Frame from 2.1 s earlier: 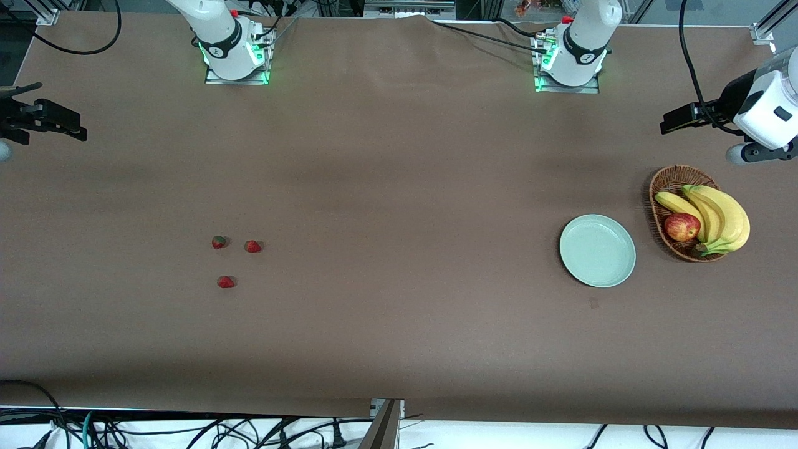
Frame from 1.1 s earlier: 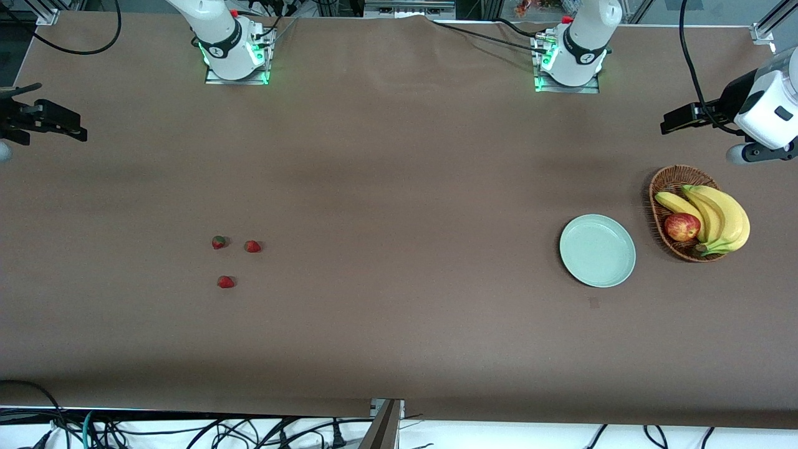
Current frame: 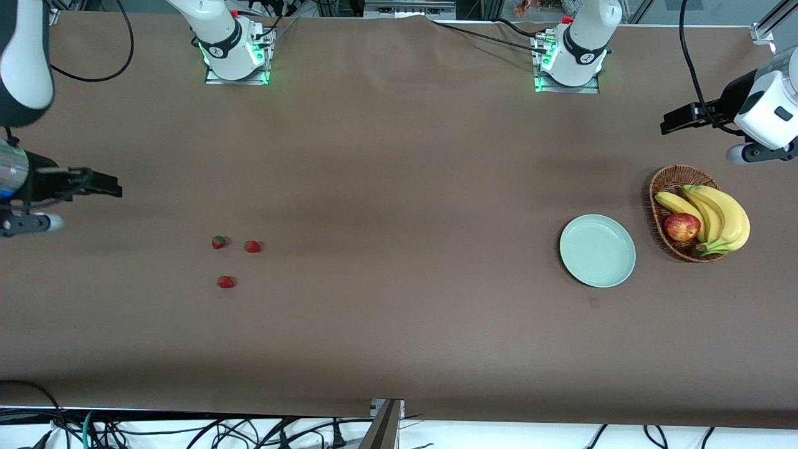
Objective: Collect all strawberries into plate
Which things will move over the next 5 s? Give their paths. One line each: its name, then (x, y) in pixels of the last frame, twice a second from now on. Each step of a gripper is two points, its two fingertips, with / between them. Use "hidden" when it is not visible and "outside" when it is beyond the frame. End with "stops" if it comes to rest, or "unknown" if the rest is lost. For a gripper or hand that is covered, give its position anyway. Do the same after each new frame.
red strawberry: (219, 242) (219, 242) (219, 242) (219, 242) hidden hidden hidden hidden hidden hidden (439, 227)
robot's right gripper: (72, 195)/(118, 191) (147, 248)/(185, 242) (180, 249)/(213, 244) (190, 245)/(222, 240) (202, 243)/(224, 240) (207, 244)/(218, 242) (253, 252)/(264, 253) (348, 243)/(359, 247) (411, 234)/(421, 237) (427, 227)/(443, 229) (350, 257)/(384, 259)

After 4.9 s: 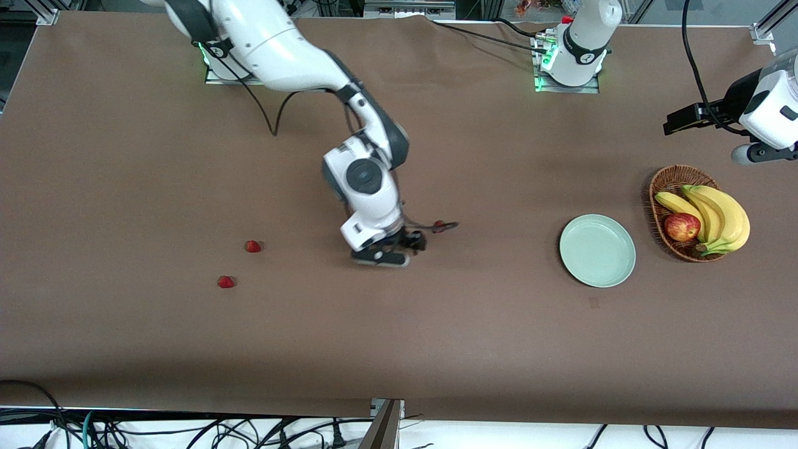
red strawberry: (226, 282) (226, 282) (226, 282) (226, 282) (226, 282) (226, 282) (235, 281) (258, 278) (280, 274) (367, 260) (427, 233)
robot's left gripper: (666, 130)/(713, 123) (664, 127)/(711, 121) (660, 155)/(706, 149) (625, 195)/(665, 190) (486, 225)/(522, 221) (444, 226)/(477, 222) (427, 219)/(453, 215) (435, 227)/(449, 225) (448, 233)/(459, 230) (526, 231)/(537, 229) (589, 237)/(600, 238)
robot's right gripper: (379, 247)/(412, 251) (281, 268)/(316, 268) (213, 267)/(248, 269) (201, 273)/(235, 274) (205, 275)/(237, 275) (216, 276)/(229, 276) (216, 277)/(228, 277) (221, 278)/(233, 277) (272, 267)/(284, 269) (364, 253)/(374, 258) (421, 227)/(431, 230)

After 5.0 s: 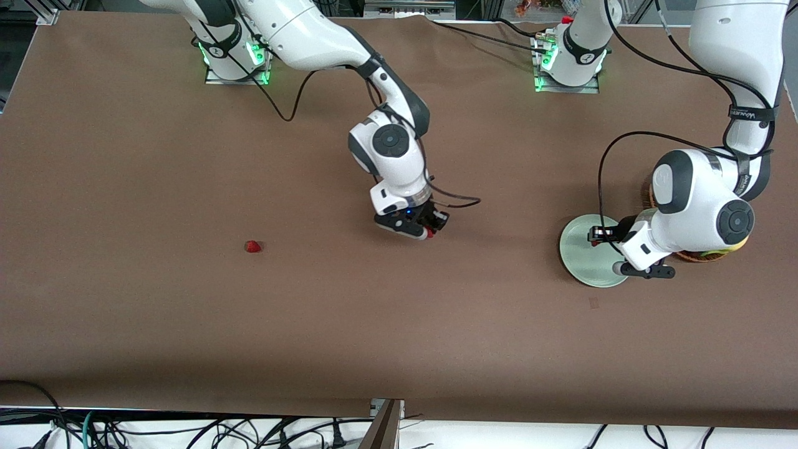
red strawberry: (429, 232) hidden (425, 213) (420, 214) (419, 215) hidden hidden hidden hidden hidden hidden
robot's left gripper: (590, 238)/(601, 239) (574, 236)/(594, 239) (574, 232)/(605, 237) (517, 227)/(547, 226) (434, 225)/(463, 218) (407, 217)/(431, 210) (412, 222)/(423, 220) (407, 220)/(423, 217) (409, 217)/(419, 215) (430, 225)/(440, 221) (504, 223)/(516, 220)
robot's right gripper: (422, 226)/(432, 229) (436, 220)/(449, 223) (395, 235)/(428, 243) (298, 262)/(334, 264) (237, 264)/(273, 260) (212, 259)/(247, 255) (222, 250)/(255, 248) (229, 243)/(257, 242) (242, 244)/(256, 243) (246, 244)/(258, 244) (289, 248)/(301, 250)

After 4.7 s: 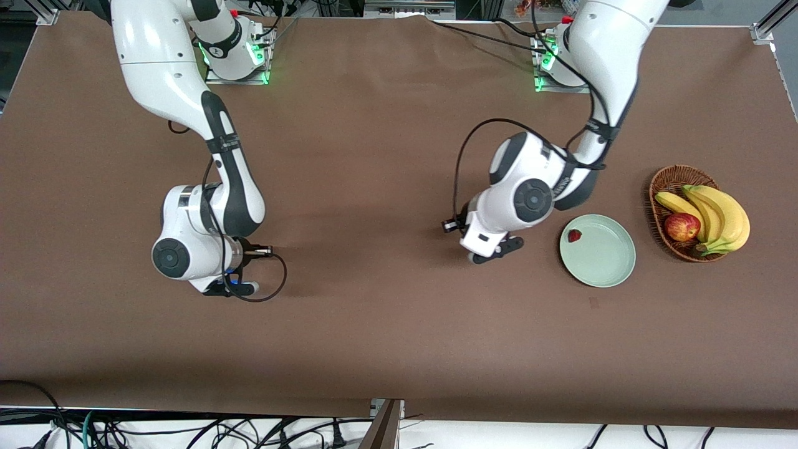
red strawberry: hidden hidden (445, 229) (455, 232) (461, 235) (459, 237) (459, 238) (459, 238) (459, 238) (459, 238) hidden
robot's left gripper: (452, 224)/(463, 220) (547, 222)/(559, 220) (576, 213)/(588, 216) (575, 229)/(585, 234) (574, 223)/(600, 236) (583, 228)/(615, 236) (506, 228)/(540, 227) (468, 247)/(496, 231) (456, 253)/(474, 227) (458, 251)/(471, 222) (457, 252)/(465, 223)
robot's right gripper: (254, 248)/(266, 248) (330, 245)/(342, 249) (416, 233)/(425, 239) (450, 222)/(460, 227) (433, 224)/(460, 234) (341, 247)/(376, 252) (221, 248)/(260, 246) (123, 227)/(166, 224) (42, 165)/(96, 162) (30, 136)/(84, 134) (40, 143)/(96, 141)

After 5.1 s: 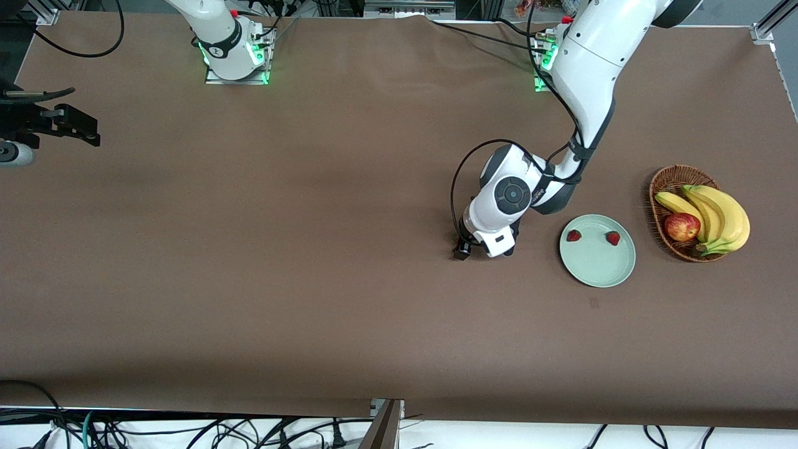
robot's left gripper: (455, 251)/(463, 223) (457, 244)/(460, 234) (485, 246)/(487, 235) (544, 243)/(551, 233) (589, 236)/(597, 228) (583, 235)/(595, 223) (601, 237)/(628, 215) (650, 203)/(687, 189) (673, 141)/(716, 129) (665, 115)/(714, 113) (642, 124)/(696, 130)

